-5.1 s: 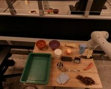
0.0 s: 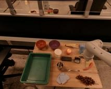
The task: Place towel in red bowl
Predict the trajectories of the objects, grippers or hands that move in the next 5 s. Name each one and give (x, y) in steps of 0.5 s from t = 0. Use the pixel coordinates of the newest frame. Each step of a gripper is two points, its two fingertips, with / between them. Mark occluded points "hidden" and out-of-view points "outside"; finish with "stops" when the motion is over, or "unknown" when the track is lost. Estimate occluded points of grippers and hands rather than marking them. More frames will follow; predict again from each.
robot's right gripper: (86, 66)/(81, 55) (85, 69)/(79, 58) (85, 72)/(78, 61) (84, 75)/(76, 64) (83, 75)/(75, 64) (80, 78)/(73, 66) (77, 80)/(69, 68) (73, 81)/(63, 70) (72, 83)/(63, 72) (71, 83)/(62, 72) (71, 84)/(62, 73)

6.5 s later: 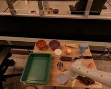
light blue-gray towel: (63, 78) (63, 78) (63, 78) (63, 78) (63, 78) (63, 78) (63, 79) (64, 81) (64, 82) (66, 79) (67, 78)
robot's right gripper: (72, 85)/(63, 75) (72, 85)/(63, 74) (72, 85)/(63, 74) (72, 85)/(63, 74) (72, 85)/(63, 74) (72, 85)/(63, 74) (70, 84)/(64, 76) (69, 81)/(66, 78) (68, 79)/(67, 78) (70, 76)/(69, 75) (71, 75)/(70, 74)

